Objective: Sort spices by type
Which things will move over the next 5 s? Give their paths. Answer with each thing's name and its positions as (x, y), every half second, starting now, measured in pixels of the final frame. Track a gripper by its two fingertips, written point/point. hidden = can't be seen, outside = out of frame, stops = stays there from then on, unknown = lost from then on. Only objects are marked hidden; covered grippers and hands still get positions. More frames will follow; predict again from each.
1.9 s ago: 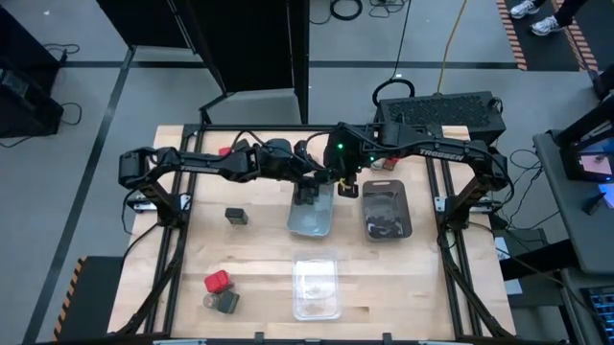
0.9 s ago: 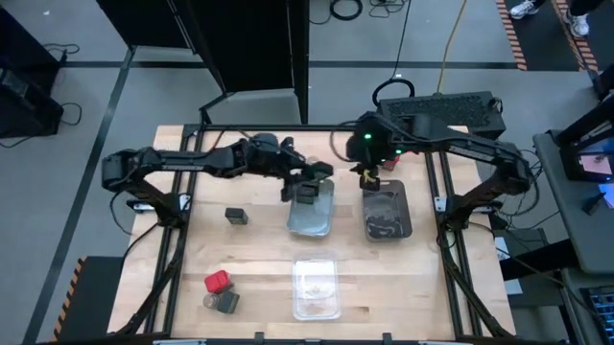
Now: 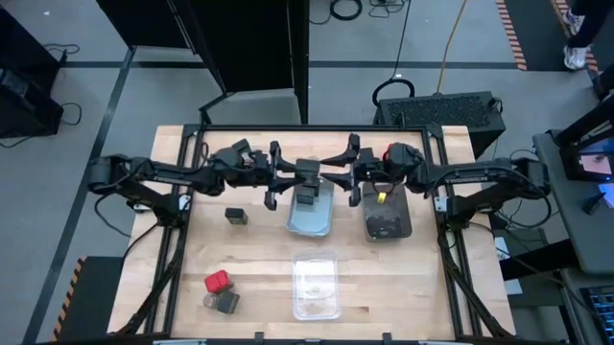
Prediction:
black-lidded spice jar: (307, 170) (307, 170) (309, 167) (309, 166) (317, 166) (318, 167) (318, 169) (318, 172) (318, 179) stops
robot's left gripper: (306, 171)/(306, 179) (308, 169)/(308, 177) (308, 166)/(308, 174) (309, 167)/(308, 175) (316, 168)/(316, 176) (316, 165)/(316, 176) (313, 170)/(313, 181) (304, 164)/(304, 179) (312, 168)/(312, 187) (320, 173)/(318, 191) (321, 173)/(319, 191)
robot's right gripper: (320, 172)/(320, 162) (318, 175)/(318, 164) (317, 184)/(317, 164) (317, 174)/(319, 155) (317, 172)/(319, 157) (318, 168)/(318, 162) (318, 169)/(318, 163) (318, 173)/(319, 167) (319, 183)/(320, 177) stops

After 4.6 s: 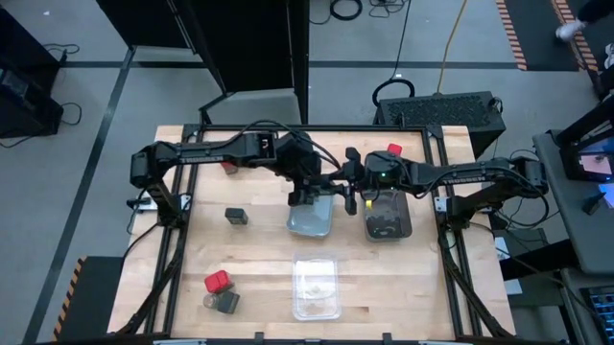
black-lidded spice jar: (319, 182) (320, 181) (320, 181) (316, 182) (308, 187) (307, 192) stops
robot's left gripper: (320, 174)/(319, 191) (321, 174)/(319, 190) (320, 177)/(320, 185) (312, 175)/(312, 183) (301, 196)/(299, 204) (304, 198)/(302, 207) (304, 197)/(303, 205) (303, 193)/(301, 202) stops
robot's right gripper: (322, 185)/(322, 179) (322, 186)/(323, 180) (322, 185)/(323, 180) (328, 183)/(331, 169) (335, 186)/(337, 171) stops

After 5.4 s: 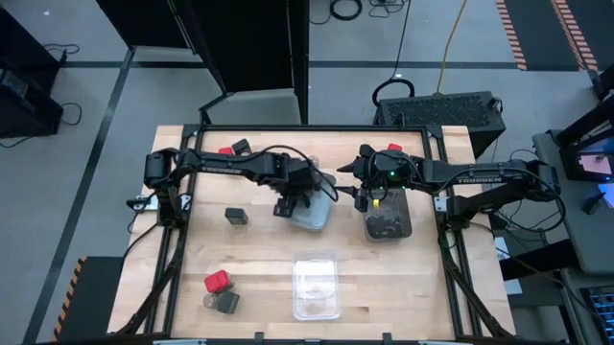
robot's left gripper: (298, 186)/(295, 202) (304, 197)/(300, 211) (303, 205)/(302, 206) (300, 197)/(300, 197) (298, 200)/(297, 201) (274, 186)/(274, 187) (242, 240)/(242, 241) (229, 281)/(229, 281) (220, 303)/(221, 305) (217, 303)/(230, 315) (218, 294)/(233, 306)
robot's right gripper: (335, 186)/(337, 171) (335, 187)/(337, 172) (335, 187)/(337, 172) (335, 187)/(338, 172) (336, 188)/(339, 173) (336, 193)/(338, 178) (327, 220)/(325, 203) (320, 254)/(316, 237) (320, 271)/(316, 253) stops

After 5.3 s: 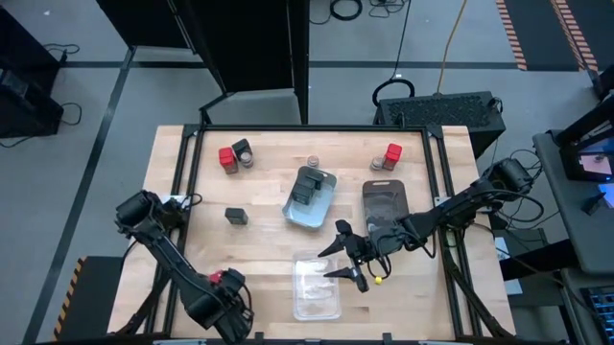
robot's left gripper: (218, 298)/(234, 310) (222, 298)/(236, 311) (228, 300)/(234, 306) (237, 297)/(242, 306) (262, 261)/(263, 272) (283, 207)/(281, 217) (294, 194)/(290, 203) (300, 189)/(297, 198) (296, 193)/(292, 201) (298, 192)/(294, 199) (302, 192)/(298, 200)
robot's right gripper: (323, 274)/(319, 257) (323, 274)/(319, 257) (323, 274)/(319, 257) (323, 274)/(319, 257) (324, 274)/(320, 257) (330, 264)/(326, 247) (337, 250)/(336, 233) (338, 247)/(337, 229) (338, 244)/(337, 226) stops

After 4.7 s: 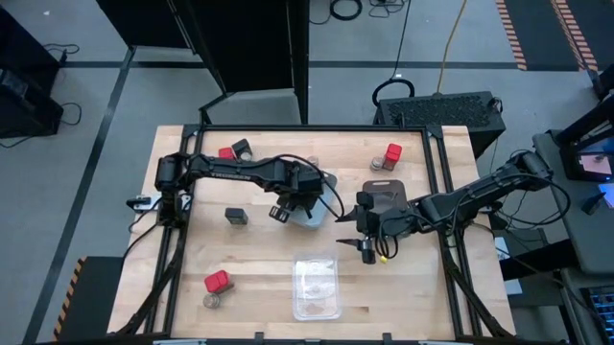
robot's left gripper: (298, 192)/(294, 200) (302, 193)/(297, 201) (302, 189)/(298, 197) (303, 189)/(297, 199) (307, 180)/(299, 194) (298, 167)/(293, 184) (250, 154)/(254, 172) (238, 195)/(239, 211) (240, 204)/(239, 220) (243, 204)/(242, 220) (235, 210)/(234, 225)
robot's right gripper: (336, 240)/(336, 222) (336, 240)/(335, 222) (336, 240)/(336, 223) (336, 240)/(336, 223) (336, 239)/(336, 222) (336, 236)/(335, 219) (332, 213)/(333, 197) (337, 209)/(340, 194) stops

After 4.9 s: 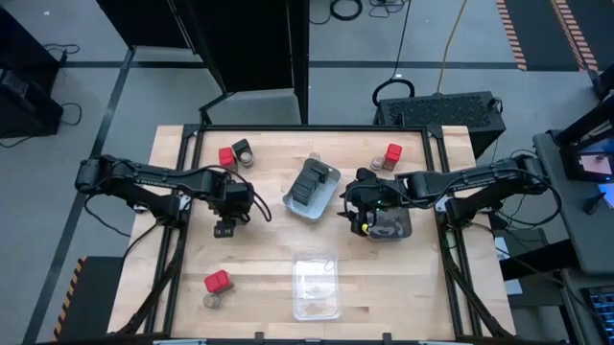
black-lidded spice jar: (236, 216) (236, 216) (241, 215) (274, 196) (291, 195) (297, 198) (298, 200) (298, 202) (298, 204) hidden hidden
robot's left gripper: (234, 209)/(233, 225) (235, 211)/(234, 223) (236, 212)/(236, 220) (266, 188)/(266, 198) (291, 188)/(287, 197) (293, 192)/(289, 201) (292, 191)/(288, 199) (294, 188)/(288, 200) (298, 184)/(291, 197) (316, 194)/(313, 203) (318, 205)/(318, 206)
robot's right gripper: (337, 213)/(340, 197) (337, 213)/(340, 197) (339, 214)/(342, 199) (340, 220)/(342, 205) (341, 226)/(343, 211) stops

